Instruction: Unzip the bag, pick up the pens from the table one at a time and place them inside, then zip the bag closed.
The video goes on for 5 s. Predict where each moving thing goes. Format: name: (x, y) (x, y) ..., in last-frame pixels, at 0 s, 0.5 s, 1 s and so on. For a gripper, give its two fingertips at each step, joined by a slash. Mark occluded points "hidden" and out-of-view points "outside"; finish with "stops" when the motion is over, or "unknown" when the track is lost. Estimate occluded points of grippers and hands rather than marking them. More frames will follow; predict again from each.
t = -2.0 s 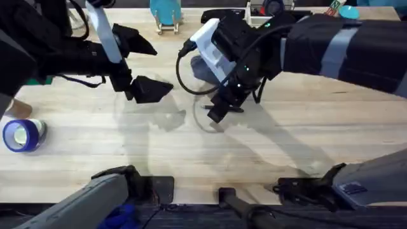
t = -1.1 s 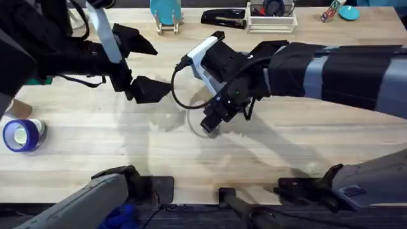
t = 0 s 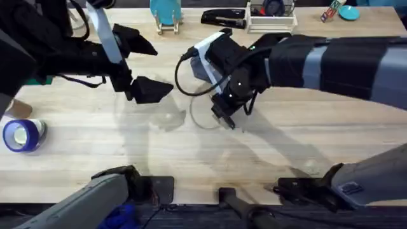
black pen: (221, 114) (233, 90) (244, 65) (246, 57) (243, 60) (239, 63) (237, 66) (236, 67) hidden hidden hidden
robot's left gripper: (158, 54)/(172, 83) (158, 54)/(172, 83) (158, 54)/(172, 82) (158, 54)/(172, 82) (158, 54)/(172, 82) (158, 54)/(172, 82) (158, 54)/(172, 82) (158, 54)/(172, 82) (158, 53)/(172, 82) (158, 53)/(172, 82) (154, 35)/(170, 67)
robot's right gripper: (223, 112)/(223, 112) (223, 99)/(223, 99) (238, 59)/(238, 59) (247, 47)/(247, 47) (240, 62)/(240, 61) (239, 66)/(239, 66) (234, 68)/(235, 62) (233, 78)/(236, 53) (231, 58)/(242, 31) (231, 42)/(256, 27) (232, 44)/(260, 43)

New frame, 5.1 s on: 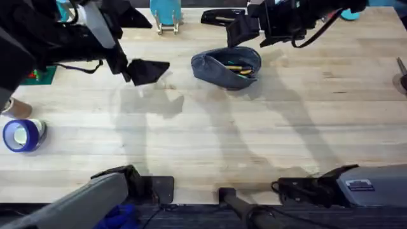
robot's left gripper: (152, 28)/(168, 61) (161, 24)/(172, 53) (168, 37)/(177, 62) (176, 46)/(182, 69) stops
robot's right gripper: (232, 44)/(260, 43) (232, 45)/(261, 44) (232, 45)/(261, 47) (228, 36)/(255, 53) (206, 48)/(237, 66) (196, 45)/(230, 62) (194, 51)/(227, 65) (189, 59)/(221, 70) (185, 59)/(216, 68) (186, 55)/(216, 63) (186, 58)/(214, 65)

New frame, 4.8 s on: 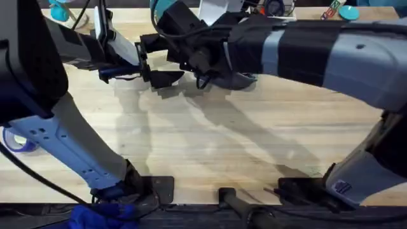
robot's left gripper: (176, 47)/(183, 69) (176, 47)/(183, 69) (176, 47)/(183, 69) (176, 47)/(183, 69) (176, 47)/(183, 69) (176, 47)/(183, 69) (176, 46)/(182, 69) (176, 46)/(183, 69) (192, 46)/(196, 71) (204, 48)/(206, 73) (206, 57)/(207, 66)
robot's right gripper: (186, 58)/(214, 65) (191, 56)/(214, 62) (196, 58)/(209, 62) (204, 60)/(204, 60) (204, 60)/(204, 60) (203, 52)/(203, 52) stops

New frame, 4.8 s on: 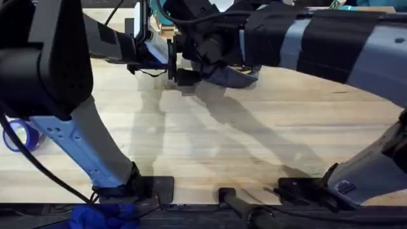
robot's left gripper: (206, 52)/(208, 72) (206, 61)/(206, 61) (206, 61)/(206, 61) (207, 61)/(207, 61) stops
robot's right gripper: (202, 50)/(202, 50) (201, 51)/(201, 51) (201, 51)/(201, 51) (209, 52)/(209, 52) (222, 55)/(222, 55) (232, 56)/(232, 56) (239, 56)/(240, 56) (254, 55)/(254, 55) (266, 56)/(266, 56) (274, 58)/(275, 58) (276, 70)/(277, 70)

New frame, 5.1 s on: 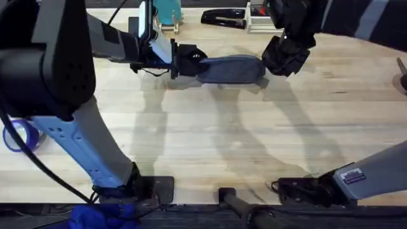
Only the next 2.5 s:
robot's left gripper: (209, 62)/(209, 62) (209, 62)/(209, 62) (209, 62)/(209, 62) (208, 61)/(208, 62) (206, 50)/(209, 74) (202, 43)/(208, 67)
robot's right gripper: (276, 72)/(277, 72) (273, 76)/(273, 76) (270, 73)/(294, 85) (272, 43)/(300, 59) stops

